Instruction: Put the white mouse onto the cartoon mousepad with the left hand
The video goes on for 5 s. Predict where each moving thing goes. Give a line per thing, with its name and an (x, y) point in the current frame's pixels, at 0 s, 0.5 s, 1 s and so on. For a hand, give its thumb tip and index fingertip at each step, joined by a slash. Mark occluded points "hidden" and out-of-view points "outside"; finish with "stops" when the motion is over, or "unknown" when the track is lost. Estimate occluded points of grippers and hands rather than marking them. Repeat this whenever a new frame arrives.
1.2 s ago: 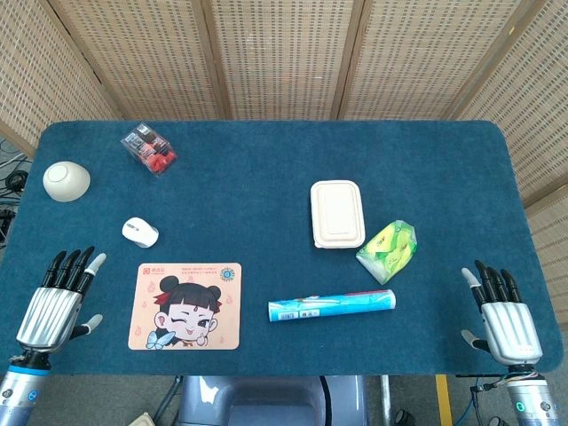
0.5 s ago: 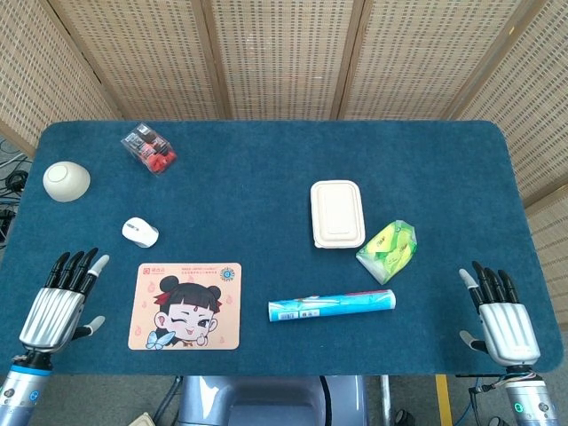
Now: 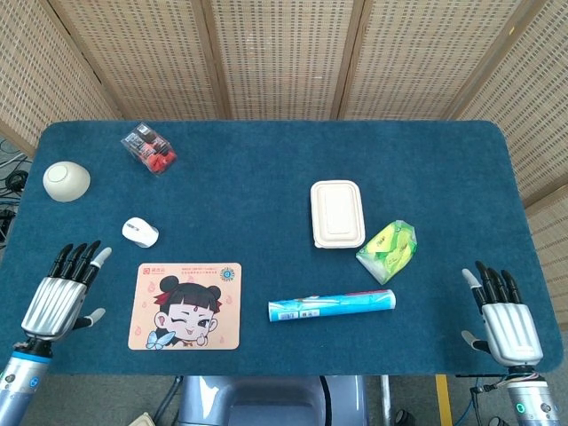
white computer mouse: (140, 232) (140, 232) (140, 232) (140, 232) (140, 232) (140, 232) (140, 232) (140, 232) (146, 233) (173, 256) (196, 286)
left robot hand: (103, 311)/(109, 249) (88, 273)/(92, 213) (93, 252)/(101, 198) (106, 250)/(122, 206) (118, 245)/(134, 209) (126, 244)/(144, 211) (133, 245)/(151, 214) (136, 246)/(154, 216) (141, 247)/(159, 217) (165, 270)/(189, 243) (185, 299)/(216, 277)
right robot hand: (463, 333)/(464, 271) (461, 333)/(461, 271) (463, 332)/(464, 270) (465, 331)/(466, 269) (468, 330)/(469, 268) (469, 329)/(471, 267) (470, 328)/(472, 267) (470, 328)/(473, 266) (471, 328)/(474, 266) stops

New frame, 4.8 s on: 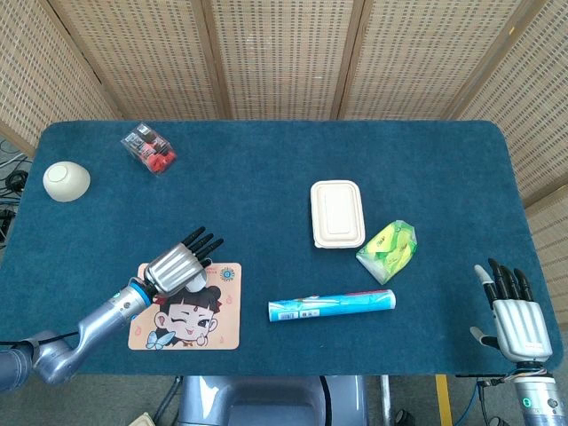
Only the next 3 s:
white computer mouse: (192, 273) (202, 304) (187, 302) stops
left robot hand: (181, 287)/(210, 263) (191, 317)/(224, 299) (177, 316)/(208, 296) (177, 320)/(211, 299) (177, 322)/(218, 295) (168, 317)/(211, 282) (147, 300)/(185, 256)

